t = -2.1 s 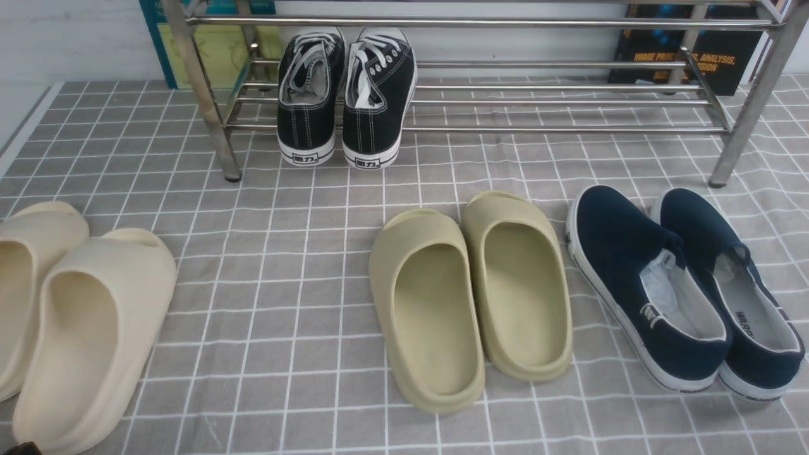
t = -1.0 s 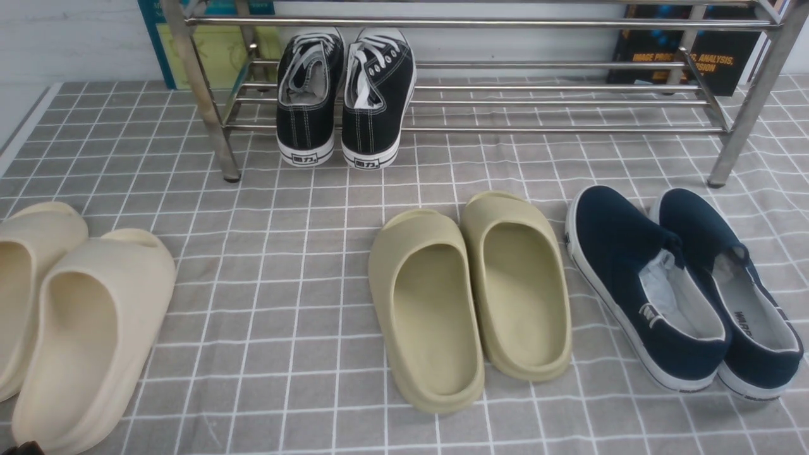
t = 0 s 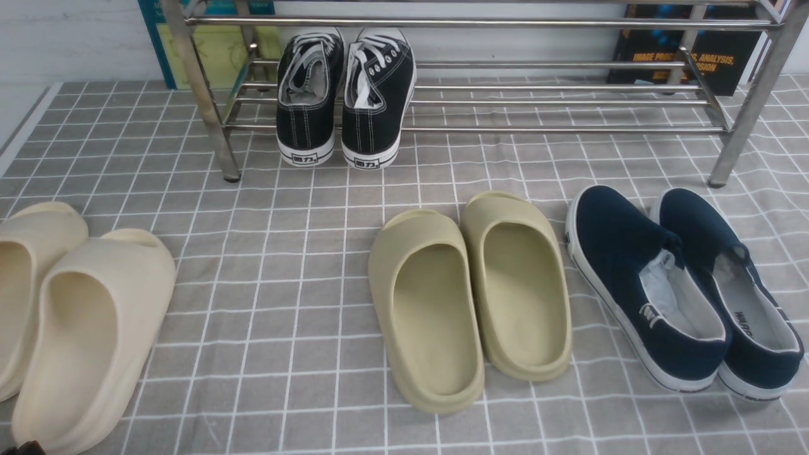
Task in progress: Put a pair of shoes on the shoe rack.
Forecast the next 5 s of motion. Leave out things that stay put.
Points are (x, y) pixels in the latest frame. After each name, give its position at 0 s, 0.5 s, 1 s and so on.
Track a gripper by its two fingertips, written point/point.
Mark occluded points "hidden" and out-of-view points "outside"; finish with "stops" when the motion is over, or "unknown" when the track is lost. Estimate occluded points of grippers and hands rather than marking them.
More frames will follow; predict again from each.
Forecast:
navy slip-on shoe: (646, 287) (646, 287) (646, 287) (646, 287) (646, 287) (646, 287) (654, 241) (627, 175) (601, 126) (587, 109) (573, 103)
robot's right gripper: outside outside outside outside (779, 310)/(783, 308) (653, 338)/(693, 315) (665, 311)/(669, 309) (628, 207)/(633, 205) (597, 153)/(601, 152) (576, 136)/(580, 134) (562, 116)/(590, 106)

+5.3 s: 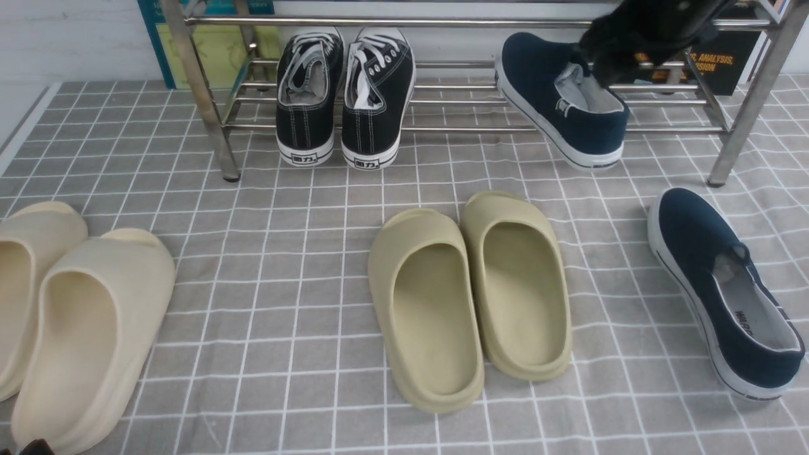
navy slip-on shoe: (727, 292) (727, 292) (727, 292) (759, 238) (731, 137) (689, 116) (646, 102) (625, 95) stops
robot's right gripper: (599, 81)/(647, 62) (729, 239)/(776, 223) (715, 361)/(755, 350) (751, 302)/(756, 300) (726, 192)/(730, 190) (669, 174)/(672, 172) (607, 150)/(610, 148) (626, 138)/(628, 136) (621, 131)/(649, 118) (712, 135)/(725, 131) (662, 153)/(662, 153)

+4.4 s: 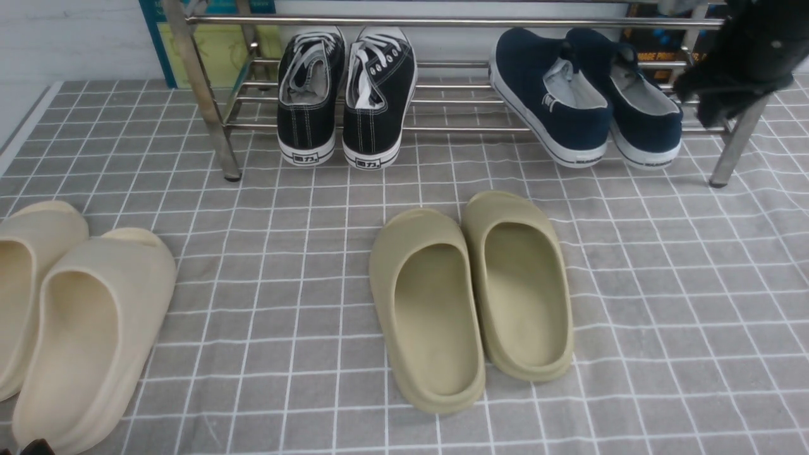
navy slip-on shoe: (624, 97) (622, 96) (607, 80) stops
robot's right gripper: (702, 123)/(722, 115) (666, 157)/(666, 157) (643, 138)/(643, 138) (598, 147)/(599, 146) (582, 127)/(583, 127) (708, 36)/(709, 35) outside outside outside outside outside

